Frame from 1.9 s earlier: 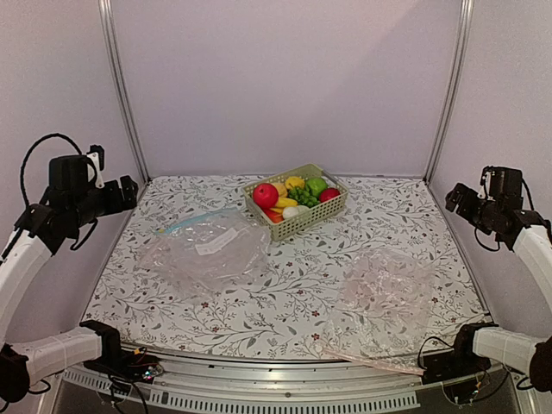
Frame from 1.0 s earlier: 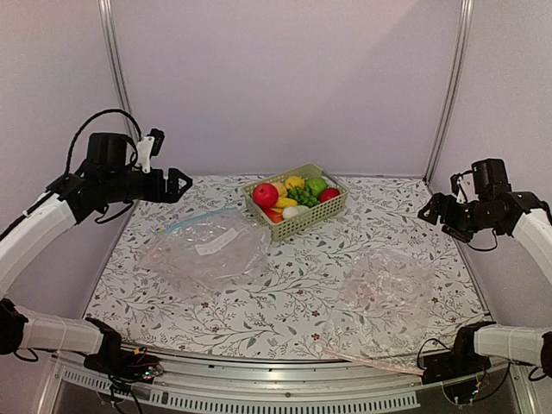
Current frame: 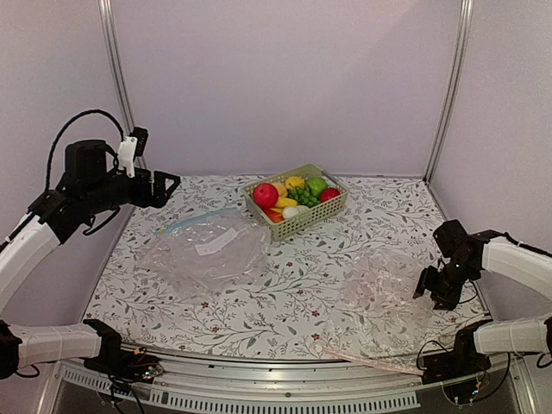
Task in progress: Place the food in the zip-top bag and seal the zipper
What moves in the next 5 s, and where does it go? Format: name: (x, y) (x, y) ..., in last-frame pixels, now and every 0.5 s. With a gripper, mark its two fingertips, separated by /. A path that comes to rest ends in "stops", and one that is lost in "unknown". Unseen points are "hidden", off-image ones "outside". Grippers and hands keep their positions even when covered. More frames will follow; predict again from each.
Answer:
dotted clear bag with pink zipper: (381, 309) (374, 307) (355, 263) (326, 250) (310, 256) (304, 255) (288, 238) (275, 201) (271, 185) (268, 171) (265, 157)
robot's left gripper: (152, 175)/(180, 181) (154, 176)/(182, 183) (178, 184)/(204, 191) (241, 189)/(264, 207) (258, 198)/(278, 220) (277, 208)/(284, 215) (260, 200)/(260, 200) (241, 164)/(241, 164) (230, 132)/(230, 132) (212, 116)/(212, 116) (203, 112)/(203, 112)
robot's right gripper: (415, 296)/(434, 306) (413, 297)/(415, 299) (388, 238)/(388, 238) (346, 211)/(346, 211) (332, 223)/(332, 223) (332, 219)/(332, 219) (340, 211)/(356, 206) (346, 232)/(362, 234) (343, 218)/(354, 220) (330, 210)/(339, 210) (328, 199)/(330, 199)

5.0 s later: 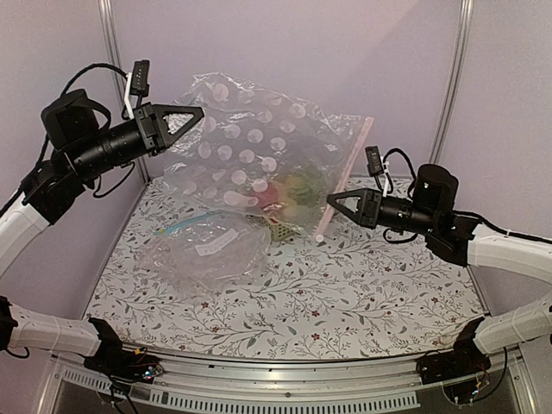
dotted clear bag with pink zipper: (264, 156) (293, 174) (324, 195) (329, 200) (329, 200) (332, 199) (336, 207) (336, 212) (327, 229) (317, 251) (317, 265)
robot's left gripper: (202, 112)/(202, 112) (199, 160)/(224, 154) (213, 189)/(248, 208) (276, 203)/(304, 242) (307, 197)/(331, 230) (312, 200)/(332, 225) (317, 206)/(328, 221) (327, 211)/(327, 212) (313, 198)/(313, 198) (294, 232)/(294, 232) (289, 245)/(289, 245)
robot's right gripper: (329, 199)/(330, 199) (346, 196)/(346, 196) (346, 201)/(346, 201) (343, 186)/(343, 186) (343, 182)/(343, 182) (345, 182)/(345, 182) (347, 181)/(347, 181) (349, 181)/(349, 181) (364, 167)/(374, 185) (354, 179)/(361, 171) (315, 232)/(316, 212)

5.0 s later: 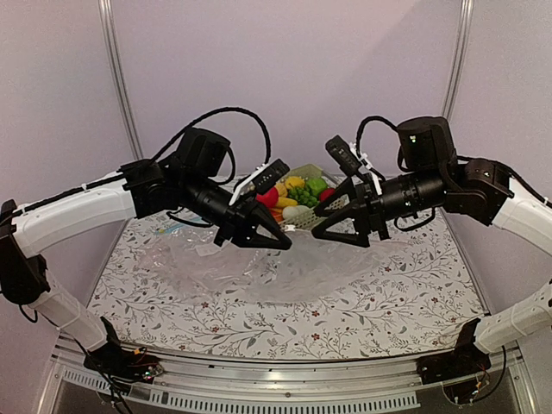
robot's left gripper: (289, 245)/(289, 245) (288, 246)/(288, 246) (289, 247)/(289, 247) (288, 247)/(288, 247) (292, 242)/(285, 252) (292, 240)/(289, 252) (289, 224)/(288, 237) (289, 228)/(289, 231) (289, 230)/(289, 230) (288, 227)/(288, 227) (285, 222)/(285, 222)
robot's right gripper: (314, 233)/(315, 213) (301, 240)/(301, 221) (291, 241)/(292, 226) (287, 237)/(287, 229) (286, 232)/(286, 230) (286, 224)/(287, 223) (286, 223)/(287, 222) (286, 222)/(287, 220) (288, 220)/(288, 219) (290, 218)/(291, 217) (293, 216)/(293, 214)

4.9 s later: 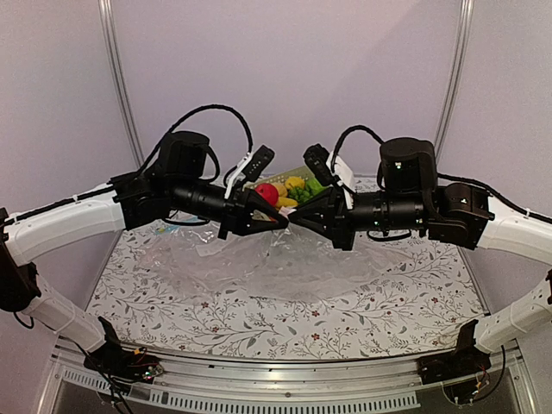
dotted clear bag with pink zipper: (317, 264) (312, 261) (306, 259) (299, 258) (290, 259) (279, 258) (269, 254) (264, 250) (258, 245) (256, 244) (261, 250)
robot's left gripper: (286, 223)/(286, 223) (283, 218)/(283, 218) (277, 211)/(277, 211) (267, 200)/(267, 200) (255, 193)/(255, 193) (244, 184)/(244, 184) (235, 178)/(235, 178) (225, 170)/(225, 170) (220, 166)/(220, 166) (220, 165)/(220, 165) (238, 180)/(238, 180)
robot's right gripper: (292, 216)/(293, 215) (298, 216)/(298, 215) (302, 214)/(303, 213) (305, 212)/(306, 211) (310, 214)/(311, 213) (315, 216)/(316, 214) (319, 217)/(320, 216) (326, 217)/(326, 215) (329, 217)/(330, 216) (331, 220)/(334, 214) (336, 220)/(350, 199)

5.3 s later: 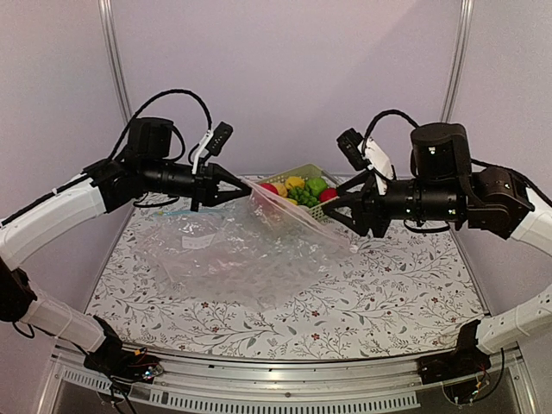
dotted clear bag with pink zipper: (263, 253) (266, 256) (267, 257) (279, 248) (321, 221) (331, 220) (325, 224) (322, 225) (324, 226) (330, 228) (340, 236)
robot's left gripper: (250, 191)/(250, 191) (255, 197)/(255, 197) (258, 200)/(258, 200) (254, 190)/(262, 205) (227, 133)/(244, 142) (289, 185)/(305, 189) (296, 196)/(310, 195) (301, 206)/(312, 205) (311, 211)/(313, 211) (290, 225)/(290, 225) (308, 229)/(308, 229)
robot's right gripper: (324, 208)/(336, 192) (307, 224)/(315, 212) (306, 225)/(308, 222) (316, 220)/(316, 220) (362, 185)/(362, 185) (343, 211)/(343, 211) (324, 211)/(324, 211) (320, 212)/(320, 212) (320, 212)/(320, 212) (342, 203)/(342, 203) (352, 202)/(352, 202)

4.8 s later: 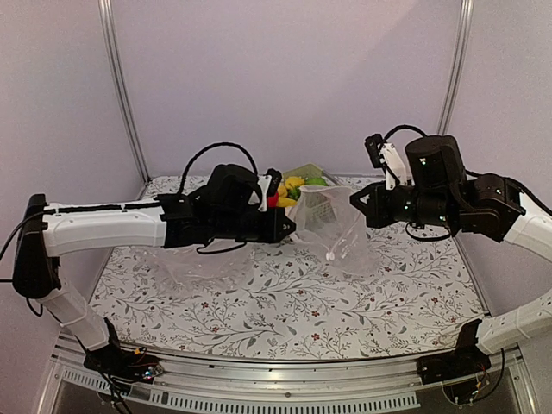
dotted clear bag with pink zipper: (335, 229) (349, 249) (356, 254) (355, 250) (352, 248) (351, 248) (350, 248) (349, 248) (347, 247) (343, 243) (331, 230)
round red toy fruit: (265, 195) (265, 195) (265, 195) (265, 195) (265, 195) (265, 195) (265, 195) (265, 195) (265, 190) (267, 174) (285, 181)
robot's left gripper: (293, 227)/(293, 227) (315, 243)/(315, 243) (302, 242)/(314, 244) (254, 196)/(281, 198) (245, 186)/(275, 187) (248, 183)/(277, 185) (248, 194)/(276, 196) (253, 195)/(274, 196) (254, 192)/(274, 194) (241, 155)/(260, 155) (278, 183)/(291, 188)
robot's right gripper: (352, 198)/(352, 198) (353, 212)/(353, 212) (342, 224)/(342, 224) (338, 224)/(338, 224) (336, 223)/(336, 223) (335, 223)/(335, 223) (332, 224)/(332, 224) (331, 225)/(331, 225) (331, 225)/(331, 225) (331, 222)/(331, 222) (330, 207)/(330, 207)

